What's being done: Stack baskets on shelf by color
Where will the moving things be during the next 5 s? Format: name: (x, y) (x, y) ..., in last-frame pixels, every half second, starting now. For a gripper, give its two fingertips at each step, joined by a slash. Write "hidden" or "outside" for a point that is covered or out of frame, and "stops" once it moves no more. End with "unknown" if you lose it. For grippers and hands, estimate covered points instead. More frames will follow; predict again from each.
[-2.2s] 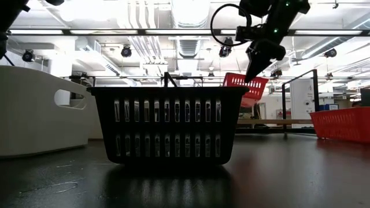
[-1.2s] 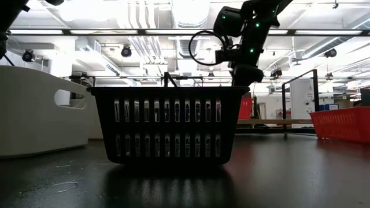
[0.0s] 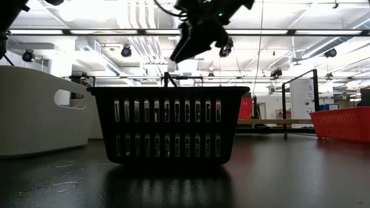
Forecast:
white basket with handles: (124, 118) (124, 118) (124, 118) (124, 118) (125, 116) (132, 115) (148, 68) (209, 41) (239, 54) (270, 66) (279, 83)
right gripper: (176, 63)/(171, 58) (176, 87)/(165, 85) (174, 89)/(163, 86) (168, 92)/(156, 88) (169, 113)/(154, 110) (162, 111)/(159, 109) (165, 70)/(164, 68) (208, 35)/(210, 32) (240, 47)/(241, 44) (272, 59)/(273, 57) (281, 81)/(282, 78)

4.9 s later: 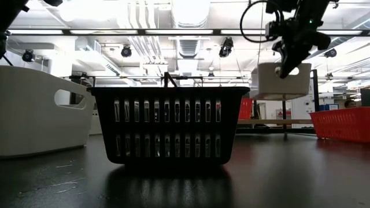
white basket with handles: (280, 81) (275, 91) (274, 96) (275, 99) (276, 102) stops
right gripper: (282, 79)/(283, 76) (279, 90)/(279, 87) (279, 95)/(279, 92) (277, 91)/(276, 88) (276, 87)/(274, 84) (271, 79)/(268, 76) (253, 58)/(250, 56) (230, 42)/(228, 38) (208, 47)/(205, 43) (190, 53)/(186, 49) (179, 44)/(176, 40)

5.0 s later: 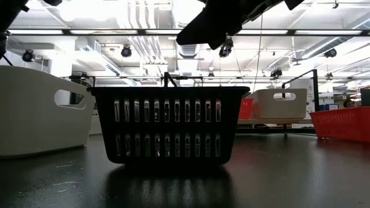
black slotted basket: (168, 125) (168, 125) (168, 125) (168, 125) (168, 125) (168, 125) (172, 107) (180, 73) (188, 40) (203, 35) (197, 65)
right gripper: (179, 44)/(176, 40) (178, 42)/(175, 37) (177, 41)/(173, 36) (176, 39)/(171, 34) (170, 19)/(165, 14) (164, 73)/(161, 66) (170, 85)/(170, 77) (180, 51)/(181, 44) (190, 17)/(192, 12) (204, 21)/(205, 18) (197, 55)/(198, 53)

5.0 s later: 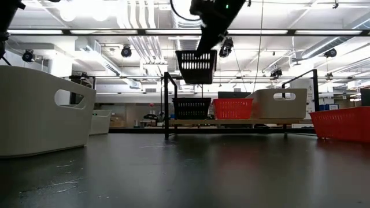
black slotted basket: (196, 67) (195, 81) (194, 88) (193, 97) (193, 98) (193, 105) stops
right gripper: (196, 57)/(198, 55) (194, 73)/(196, 71) (193, 82)/(195, 80) (193, 91)/(194, 89) (193, 92)/(194, 90) (194, 78)/(191, 76) (201, 51)/(198, 48) (225, 60)/(220, 54) (272, 30)/(264, 21) (288, 18)/(282, 15) (291, 20)/(284, 18)
left gripper: outside outside outside outside outside outside outside outside (57, 8)/(79, 21) (57, 29)/(79, 39) (58, 63)/(80, 68)

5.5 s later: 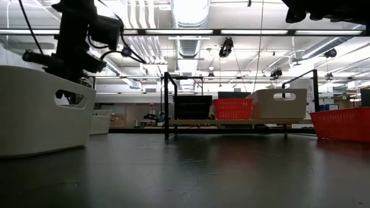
white basket with handles: (83, 121) (83, 120) (84, 111) (99, 70) (153, 29) (213, 20) (244, 30) (252, 44) (256, 53) (258, 59) (257, 62)
right gripper: (295, 22)/(286, 21) (294, 25)/(286, 23) (295, 26)/(287, 25) (301, 29)/(294, 28) (313, 24)/(307, 22) (319, 21)/(313, 18) (322, 17)/(316, 14) (323, 14)/(317, 11) stops
left gripper: (59, 98)/(80, 98) (67, 111)/(76, 111) (72, 104)/(75, 102) (91, 60)/(92, 58) (146, 17)/(148, 15) (211, 9)/(213, 7) (246, 23)/(247, 20) (258, 37)/(260, 35) (265, 42)/(267, 40) (268, 46)/(269, 43) (268, 49)/(269, 46)

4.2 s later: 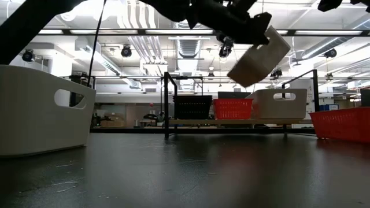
white basket with handles: (258, 57) (258, 60) (257, 64) (257, 63) (256, 50) (245, 52) (247, 47) (252, 38) (254, 28) (254, 25) (254, 41)
right gripper: (324, 12)/(318, 9) (324, 12)/(318, 8) (324, 11)/(318, 8) (324, 11)/(318, 8) (321, 14)/(315, 11) outside (261, 8)/(260, 5) (267, 8)/(265, 4) (274, 9)/(271, 5) (274, 15)/(272, 11) (274, 33)/(273, 29)
left gripper: (268, 44)/(269, 42) (268, 47)/(269, 44) (268, 50)/(269, 47) (268, 47)/(269, 45) (269, 33)/(270, 31) (260, 35)/(261, 32) (262, 28)/(263, 26) (266, 17)/(267, 15) (267, 7)/(266, 5) (255, 4)/(247, 2) outside

